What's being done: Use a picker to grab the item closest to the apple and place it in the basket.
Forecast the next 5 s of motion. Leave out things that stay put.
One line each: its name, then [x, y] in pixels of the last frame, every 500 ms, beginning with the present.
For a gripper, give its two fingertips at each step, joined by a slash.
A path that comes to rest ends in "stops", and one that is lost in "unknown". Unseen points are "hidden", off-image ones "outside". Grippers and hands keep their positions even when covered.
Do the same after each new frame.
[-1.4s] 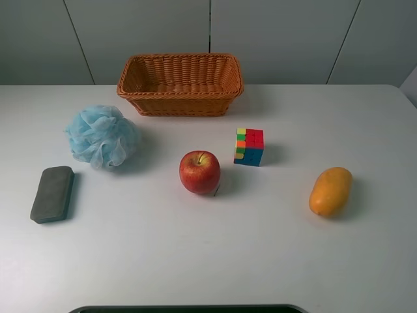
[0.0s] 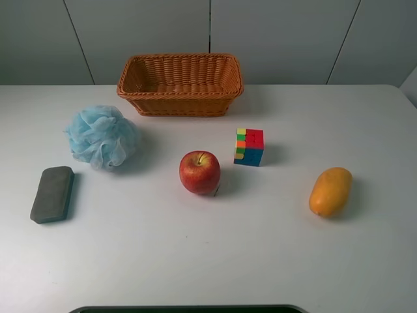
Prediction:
multicolored Rubik's cube: [249, 147] [249, 147] [249, 147] [249, 147] [249, 147] [249, 147] [249, 147] [249, 143] [249, 126] [249, 109] [237, 48]
black two-finger gripper: outside [291, 84]/[344, 87] [267, 93]/[318, 96] [243, 110]/[293, 110] [233, 129]/[282, 130] [228, 138]/[275, 141] [226, 144]/[270, 148] [229, 146]/[266, 149] [229, 129]/[265, 129] [230, 113]/[265, 110] [216, 50]/[256, 50]

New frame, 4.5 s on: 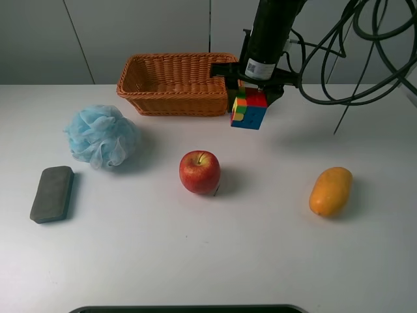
multicolored Rubik's cube: [249, 108] [237, 46] [214, 38] [198, 49] [193, 64] [187, 80] [184, 89] stops
black two-finger gripper: [230, 112]/[265, 109] [215, 48]/[256, 47] [195, 39]/[229, 40] [183, 46]/[211, 49] [180, 46]/[212, 48] [178, 46]/[213, 47] [181, 32]/[221, 33] [214, 17]/[263, 15] [263, 28]/[321, 23] outside outside

